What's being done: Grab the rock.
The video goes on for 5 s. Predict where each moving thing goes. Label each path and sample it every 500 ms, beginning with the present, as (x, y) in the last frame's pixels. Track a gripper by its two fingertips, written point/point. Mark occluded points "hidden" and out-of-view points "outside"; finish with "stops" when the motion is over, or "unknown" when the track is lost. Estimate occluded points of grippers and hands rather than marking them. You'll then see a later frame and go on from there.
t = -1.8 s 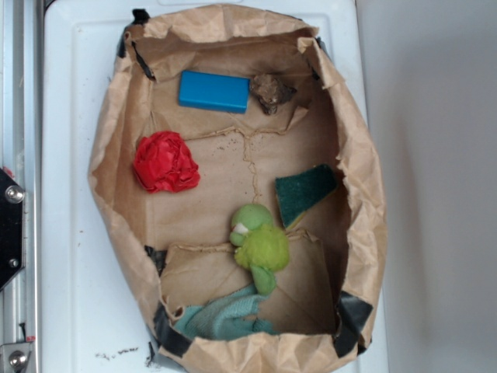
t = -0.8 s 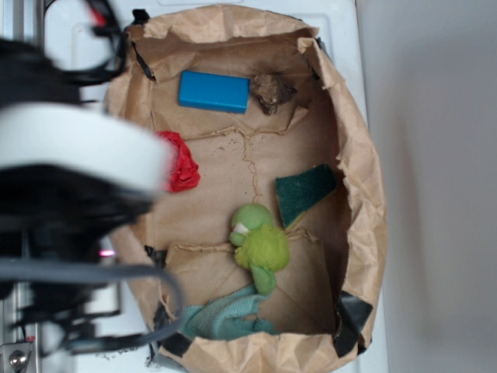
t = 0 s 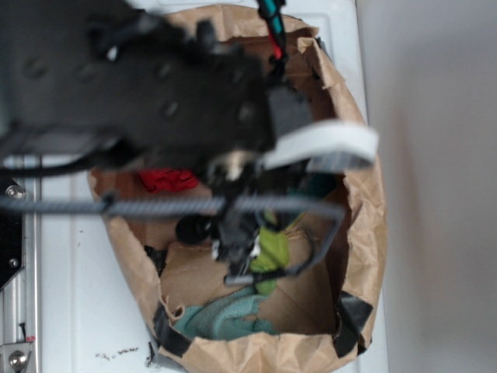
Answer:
robot gripper: (239, 229)/(239, 101) (248, 213)/(246, 89) (255, 202)/(253, 81) (264, 195)/(264, 77) (280, 182)/(284, 68) (287, 175)/(292, 62) (289, 169)/(294, 60) (291, 166)/(295, 59) (296, 166)/(297, 60) (298, 167)/(298, 61) (290, 170)/(290, 63)

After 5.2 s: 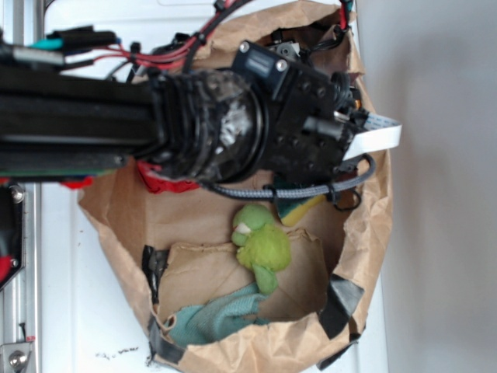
green and yellow sponge: (301, 194) (300, 195) (301, 195) (300, 194) (296, 189) stops
red crumpled paper ball: (169, 163) (169, 167) stops
robot gripper: (287, 171)/(287, 64) (283, 175)/(285, 67) (287, 177)/(287, 68) (285, 177)/(283, 67) (245, 179)/(252, 66) (254, 171)/(260, 61) (264, 169)/(269, 61) (266, 162)/(271, 60) (262, 163)/(269, 63) (252, 171)/(261, 66) (242, 179)/(253, 69)

